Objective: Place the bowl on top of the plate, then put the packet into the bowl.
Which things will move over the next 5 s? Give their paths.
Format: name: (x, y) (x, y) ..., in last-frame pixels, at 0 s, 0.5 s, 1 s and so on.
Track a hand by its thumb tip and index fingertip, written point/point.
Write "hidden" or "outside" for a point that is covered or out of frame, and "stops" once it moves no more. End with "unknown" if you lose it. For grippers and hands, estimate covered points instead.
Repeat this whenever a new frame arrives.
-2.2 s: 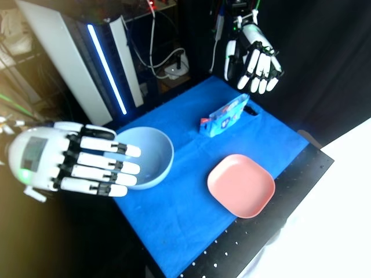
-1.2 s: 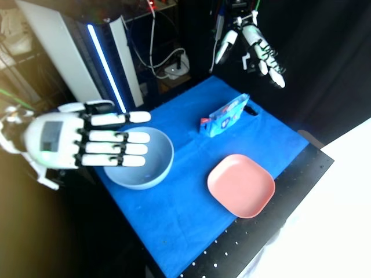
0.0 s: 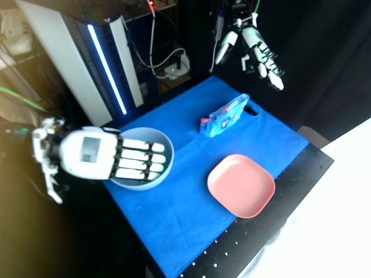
light blue bowl: (139, 159) (140, 159) (140, 163) (140, 167) (138, 169) (135, 167) (141, 164) (152, 159) (151, 163) (150, 168) (149, 173)
left robot hand: (120, 133)/(164, 148) (124, 140)/(147, 153) (128, 137)/(149, 148) (133, 134)/(152, 144) (135, 132)/(152, 141) (133, 133)/(151, 144) (133, 133)/(154, 146) (134, 134)/(156, 147) (136, 136)/(156, 147) (139, 137)/(157, 149) (142, 138)/(158, 150)

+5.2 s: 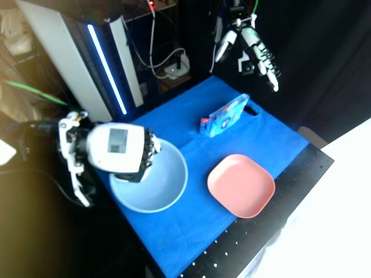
light blue bowl: (148, 175) (157, 177) (190, 173) (228, 173) (242, 170) (242, 178) stops
blue plastic packet: (225, 116) (225, 116) (225, 116) (225, 116) (225, 116) (225, 116) (225, 116) (225, 116) (225, 116) (224, 114) (234, 102)
left robot hand: (143, 139)/(158, 151) (150, 137)/(166, 151) (181, 133)/(196, 145) (222, 131)/(235, 144) (231, 131)/(246, 144) (231, 133)/(262, 152) (218, 119)/(261, 134) (171, 100)/(223, 114) (141, 105)/(183, 125) (143, 109)/(183, 126) (144, 115)/(182, 131)
right robot hand: (216, 61)/(264, 74) (216, 62)/(264, 75) (218, 64)/(266, 75) (218, 64)/(266, 76) (218, 64)/(266, 75) (218, 63)/(267, 74) (217, 65)/(268, 74) (214, 77)/(270, 81) (214, 88)/(262, 101) (222, 97)/(238, 113) (236, 85)/(238, 105)

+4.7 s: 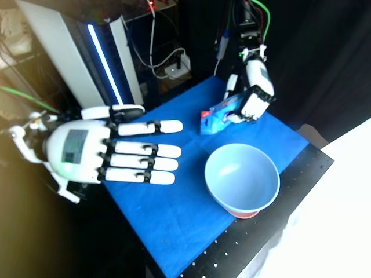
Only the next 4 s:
blue plastic packet: (224, 114) (241, 94) (246, 126) (260, 152) (260, 183) (255, 184) (251, 184) stops
left robot hand: (144, 111)/(183, 126) (144, 118)/(181, 134) (143, 122)/(179, 138) (147, 123)/(184, 140) (147, 125)/(183, 141) (134, 120)/(164, 139) (121, 116)/(145, 137) (111, 117)/(127, 144) (105, 119)/(117, 149)
right robot hand: (225, 101)/(228, 118) (243, 75)/(245, 97) (246, 103)/(253, 133) (249, 134)/(282, 154) (238, 123)/(305, 148) (230, 99)/(294, 111) (222, 74)/(283, 75) (218, 62)/(283, 71) (215, 57)/(285, 74)

